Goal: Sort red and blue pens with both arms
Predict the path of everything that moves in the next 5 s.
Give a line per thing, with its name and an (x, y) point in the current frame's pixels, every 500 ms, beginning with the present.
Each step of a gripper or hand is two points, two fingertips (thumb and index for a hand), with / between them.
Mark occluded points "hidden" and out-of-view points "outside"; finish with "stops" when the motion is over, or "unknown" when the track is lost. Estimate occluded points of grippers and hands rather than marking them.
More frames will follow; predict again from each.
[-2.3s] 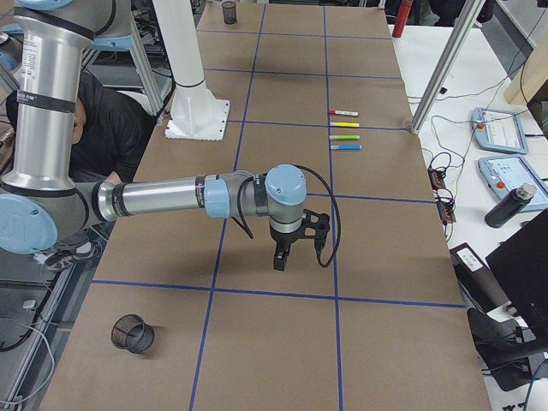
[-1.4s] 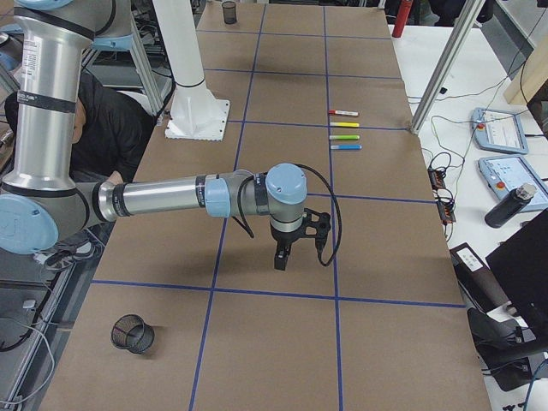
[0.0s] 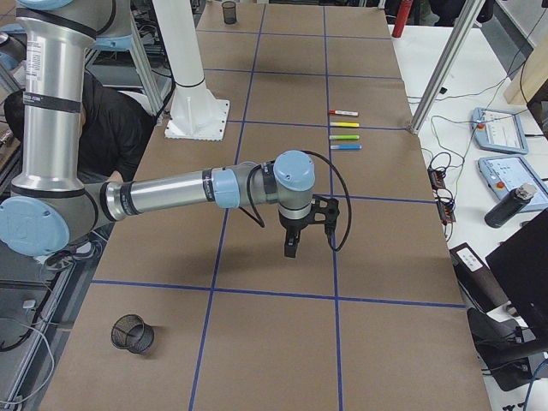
red and white pen: (343, 113) (343, 113) (343, 113) (343, 113) (343, 113) (343, 113) (343, 113) (343, 113) (343, 113) (343, 113) (348, 102)
robot's left gripper: outside outside/(335, 5) (349, 27)/(347, 35) (355, 56)/(354, 65) (352, 82)/(352, 91) (344, 97)/(343, 107) (341, 104)/(339, 113) (337, 108)/(336, 115) (334, 111)/(332, 118) (333, 114)/(332, 118) (339, 109)/(339, 111)
robot's right gripper: (302, 221)/(299, 249) (326, 204)/(326, 230) (332, 191)/(332, 217) (325, 191)/(326, 216) (335, 180)/(336, 203) (339, 173)/(341, 195) stops

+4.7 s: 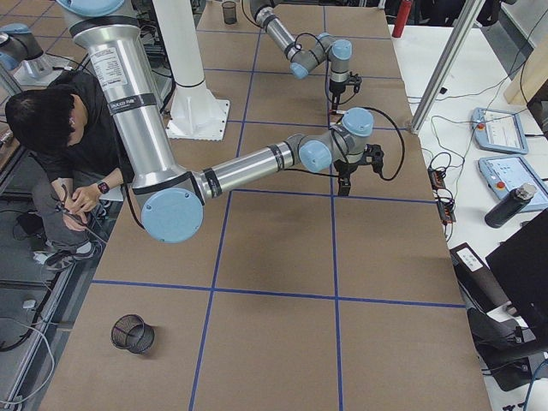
red and white pen: (343, 113) (350, 97) (357, 81) (364, 65) (365, 59) (366, 57) stops
robot's left gripper: (334, 114)/(333, 117) (342, 105)/(342, 108) (346, 90)/(347, 92) (353, 70)/(354, 72) (355, 63)/(356, 65) (356, 61)/(357, 63) stops
robot's right gripper: (339, 172)/(341, 194) (340, 172)/(341, 194) (347, 155)/(350, 175) (351, 136)/(353, 153) (346, 134)/(349, 148) (345, 136)/(346, 149) (341, 140)/(342, 151) (339, 143)/(340, 151) stops

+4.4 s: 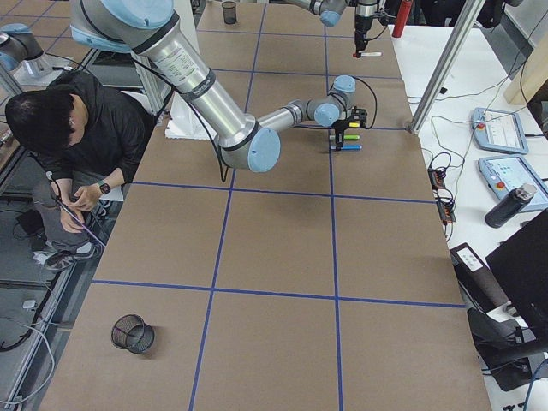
blue pen: (346, 147) (346, 147) (345, 147) (347, 145) (352, 142) (353, 156) (349, 184) (331, 223) (296, 273) (252, 298) (220, 299)
red and white pen: (367, 54) (367, 54) (367, 54) (367, 51) (367, 45) (365, 33) (358, 18) (351, 9) hidden hidden hidden
hand on the right: (74, 195)/(70, 205) (73, 196)/(69, 207) (71, 197)/(67, 209) (76, 199)/(74, 211) (88, 202)/(89, 213) (91, 205)/(93, 214) (84, 202)/(82, 214) (77, 199)/(71, 212) outside outside outside
robot's left gripper: (357, 59)/(358, 60) (357, 59)/(358, 60) (357, 59)/(358, 60) (357, 59)/(358, 60) (357, 52)/(357, 54) (354, 36)/(355, 37) (347, 19)/(347, 21) (332, 5)/(332, 7) outside outside outside
robot's right gripper: (338, 144)/(338, 151) (337, 145)/(337, 151) (337, 147)/(337, 151) (338, 142)/(338, 144) (344, 137)/(344, 140) (343, 158)/(343, 160) (336, 187)/(338, 189) (326, 227)/(328, 230) (294, 276)/(295, 280) (238, 300)/(239, 306) (192, 289)/(190, 295)

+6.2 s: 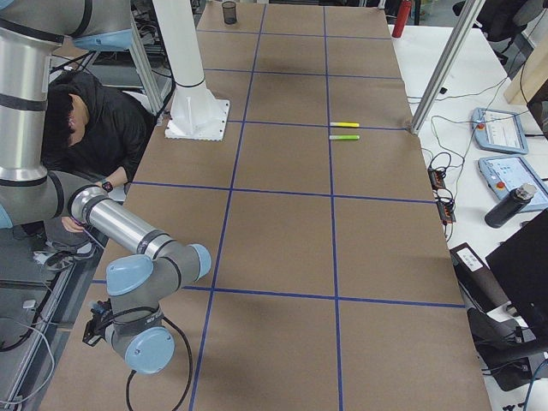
robot's right gripper: (102, 303)/(97, 309) (97, 305)/(91, 310) (100, 306)/(94, 311) (102, 314)/(97, 320) (108, 317)/(98, 328) (136, 334)/(114, 369) (186, 351)/(167, 391) (230, 333)/(215, 370) (253, 303)/(241, 339) (267, 280)/(257, 314) (278, 267)/(270, 300)

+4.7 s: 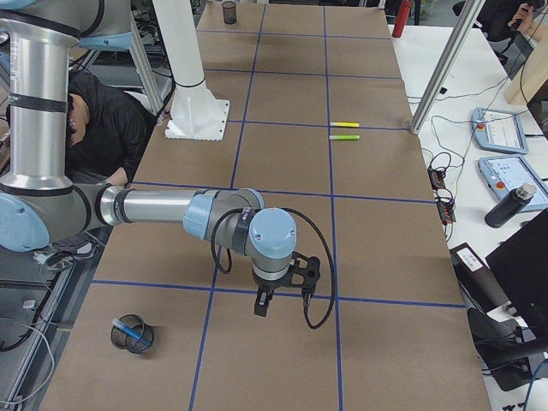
robot's left gripper: outside outside outside outside/(225, 0) outside outside outside outside outside stops
robot's right gripper: (272, 274)/(263, 308) (279, 265)/(272, 298) (282, 262)/(274, 294) (284, 261)/(276, 293) (285, 255)/(279, 287) (296, 243)/(295, 274) (301, 238)/(304, 268) (301, 242)/(297, 272) (303, 247)/(298, 277) (306, 256)/(302, 287) (307, 256)/(303, 286)

